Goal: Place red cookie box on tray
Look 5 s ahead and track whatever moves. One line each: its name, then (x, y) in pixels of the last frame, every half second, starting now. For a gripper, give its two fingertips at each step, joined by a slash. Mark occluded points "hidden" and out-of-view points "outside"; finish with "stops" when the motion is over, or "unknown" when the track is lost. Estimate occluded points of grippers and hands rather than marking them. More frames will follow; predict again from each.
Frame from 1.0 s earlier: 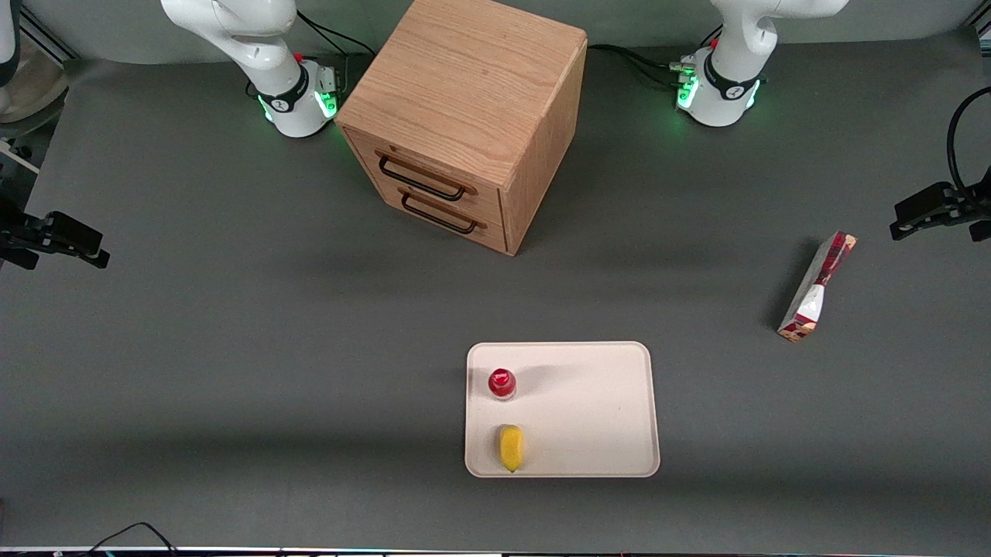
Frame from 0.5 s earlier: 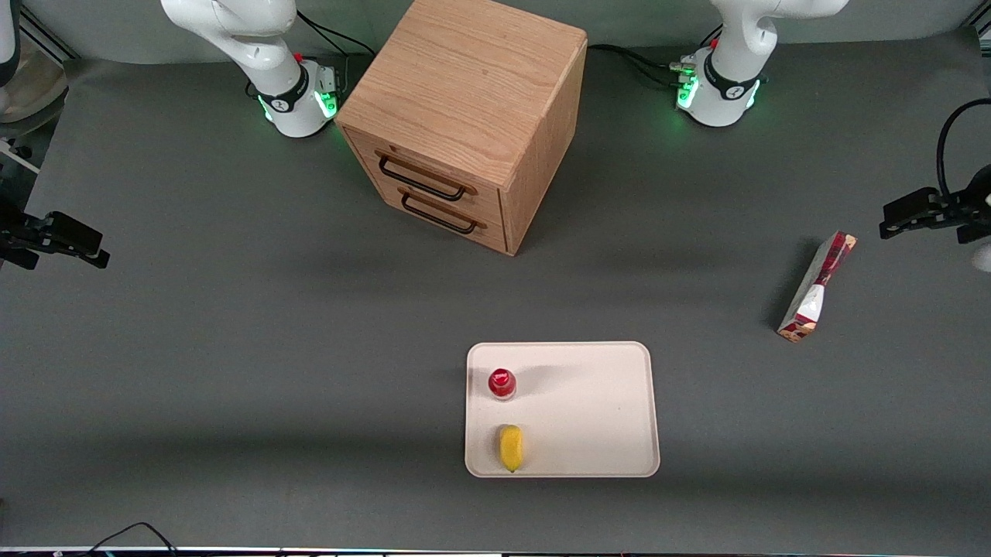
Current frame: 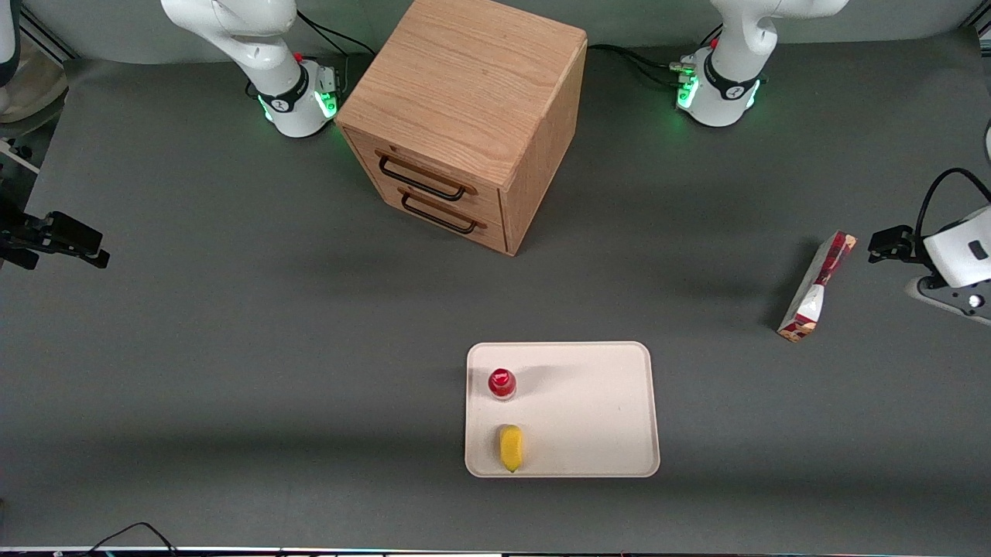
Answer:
red cookie box: (818, 286) (818, 286) (818, 286) (821, 289) (825, 292) (849, 303) (792, 340) (700, 381) (661, 392) (641, 399) (636, 402)
gripper: (874, 257)/(935, 279) (833, 260)/(880, 284) (802, 262)/(845, 282) (805, 277)/(826, 287) (821, 288)/(823, 289) (844, 301)/(847, 302) (784, 337)/(788, 337) (694, 378)/(697, 378) (646, 393)/(649, 393) (633, 399)/(636, 398) (632, 403)/(668, 401)

